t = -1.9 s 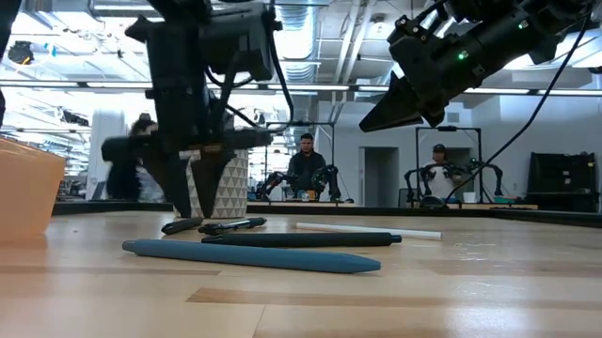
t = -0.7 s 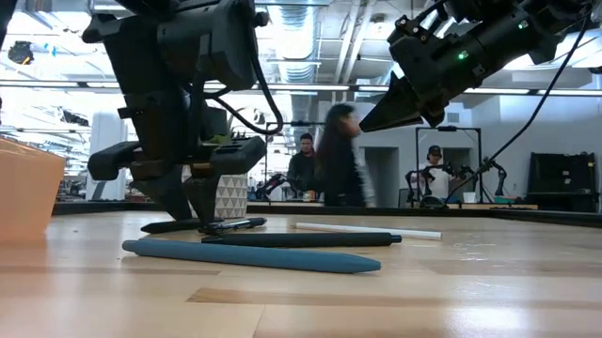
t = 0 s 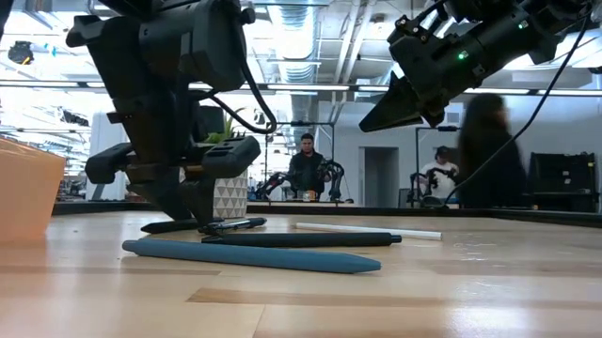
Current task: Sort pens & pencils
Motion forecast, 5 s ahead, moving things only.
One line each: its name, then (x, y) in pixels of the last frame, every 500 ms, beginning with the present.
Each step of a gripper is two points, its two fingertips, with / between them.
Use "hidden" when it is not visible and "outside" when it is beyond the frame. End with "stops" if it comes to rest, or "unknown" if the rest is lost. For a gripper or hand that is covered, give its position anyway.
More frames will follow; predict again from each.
dark matte pen: (181, 225) (181, 225) (181, 225) (181, 225) (181, 225) (183, 225) (183, 225) (183, 224) (194, 202) (211, 167) (202, 117)
robot's left gripper: (186, 231)/(202, 232) (182, 240)/(198, 242) (182, 241)/(197, 244) (180, 242)/(195, 245) (186, 239)/(202, 241) (189, 238)/(201, 239) (195, 236)/(198, 237) (198, 229)/(201, 230) (206, 208)/(209, 209) (226, 172)/(228, 172) (223, 116)/(224, 115)

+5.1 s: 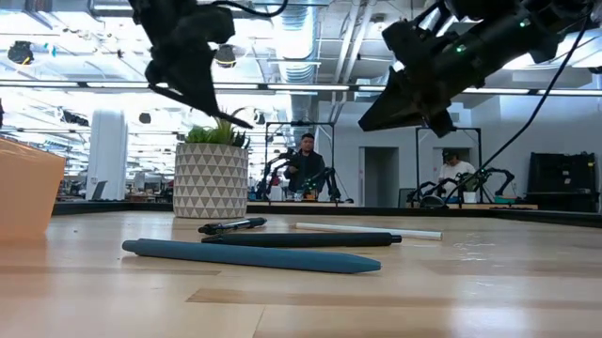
dark matte pen: (200, 107) (163, 95) (98, 87) (47, 72) hidden hidden hidden hidden hidden hidden hidden
robot's left gripper: (212, 115)/(213, 114) (177, 105)/(177, 104) (112, 100)/(111, 99) (6, 63)/outside outside outside outside outside outside (108, 104)/(95, 98) (204, 121)/(206, 112)
robot's right gripper: (362, 123)/(365, 126) (358, 108)/(362, 113) (359, 100)/(362, 106) (352, 34)/(353, 44) (362, 11)/(363, 22) (360, 18)/(362, 29) (362, 18)/(363, 29) (362, 20)/(363, 31) (362, 21)/(364, 32) (359, 28)/(361, 38) (344, 64)/(347, 73)

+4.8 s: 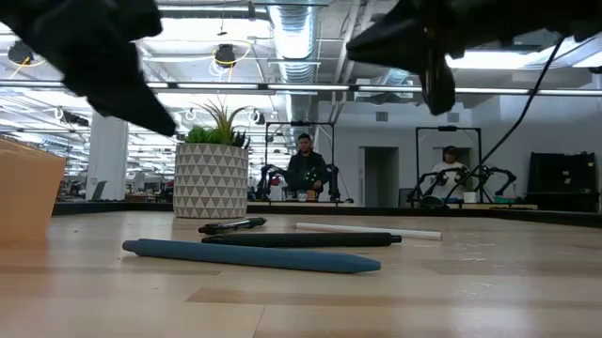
glossy black click pen: (232, 225) (232, 225) (232, 225) (232, 225) (232, 225) (229, 224) (230, 224) (231, 224) (232, 225) (233, 221) (238, 198)
robot's left gripper: (176, 132)/(176, 128) (239, 151)/(246, 144) (257, 190)/(266, 191) (256, 199)/(268, 202) (243, 205)/(256, 207) (234, 227)/(248, 230) (229, 232)/(243, 236) (222, 233)/(236, 237) (219, 242)/(233, 248) (222, 244)/(229, 247) (224, 244)/(227, 245)
robot's right gripper: (350, 45)/(352, 55) (342, 59)/(344, 67) (342, 65)/(345, 71) (352, 53)/(355, 60) (359, 53)/(362, 59) (360, 52)/(363, 58) (360, 51)/(363, 57) (363, 46)/(366, 53) stops

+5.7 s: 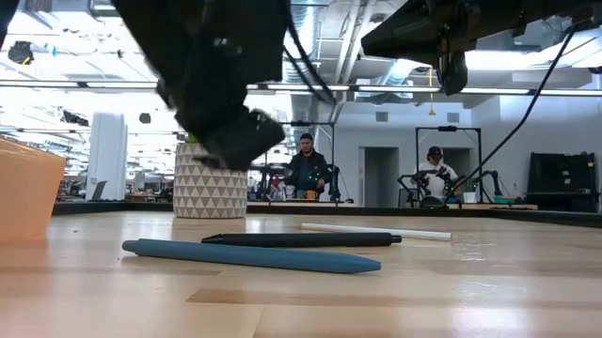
glossy black click pen: (244, 166) (240, 69) hidden hidden hidden hidden hidden hidden hidden hidden hidden
robot's left gripper: (240, 165)/(241, 167) (237, 70)/(238, 71) outside outside outside outside outside outside (49, 112)/(26, 102) (134, 98)/(119, 86) (146, 87)/(130, 75)
robot's right gripper: (365, 44)/(367, 51) (368, 44)/(370, 52) (370, 41)/(372, 49) (369, 36)/(371, 45) (366, 39)/(369, 48) (365, 45)/(368, 54) (365, 47)/(368, 55) (368, 45)/(370, 53) (368, 83)/(370, 90) (376, 143)/(379, 147) (384, 188)/(388, 189)

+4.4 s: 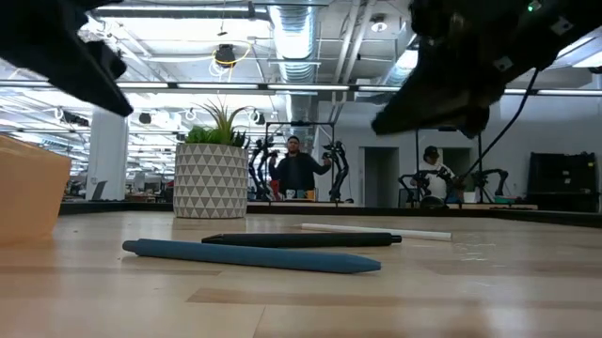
white pencil: (374, 231) (374, 231) (367, 227) (359, 224) (355, 223) stops
robot's left gripper: (128, 112)/(115, 103) (145, 88)/(130, 76) (146, 86)/(131, 73) (147, 86)/(131, 73) (155, 86)/(143, 73) stops
robot's right gripper: (374, 123)/(377, 128) (385, 188)/(389, 189) (387, 211)/(391, 210) (388, 224)/(393, 223) (369, 153)/(371, 152) (355, 175)/(354, 176) (370, 200)/(370, 200) (380, 207)/(379, 206) (384, 210)/(384, 210) (383, 210)/(383, 210) (388, 214)/(388, 213)

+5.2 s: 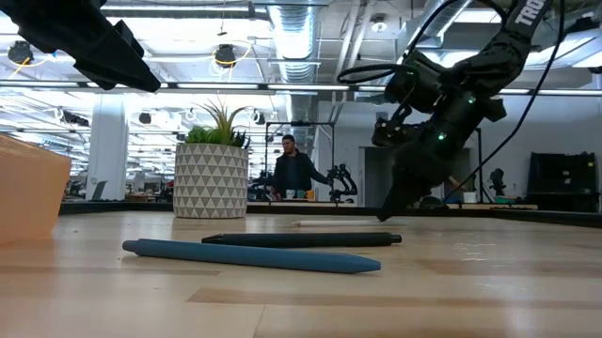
white pencil: (350, 223) (328, 218) (324, 217) (324, 217) (324, 217) (324, 217) (324, 217) (324, 217) (323, 217) (321, 217) (317, 217)
robot's left gripper: (157, 86)/(147, 74) (156, 97)/(145, 87) (176, 133)/(169, 129) (188, 124)/(183, 119) (186, 126)/(181, 121) (186, 126)/(181, 121) (186, 126)/(180, 122) (183, 129)/(177, 124) stops
robot's right gripper: (386, 222)/(386, 222) (368, 228)/(368, 228) (347, 204)/(349, 204) (355, 208)/(357, 209) (351, 204)/(354, 205) (353, 203)/(356, 204) (352, 202)/(355, 202) (341, 188)/(344, 190) (353, 201)/(356, 202) (351, 214)/(354, 214) (348, 226)/(351, 226)

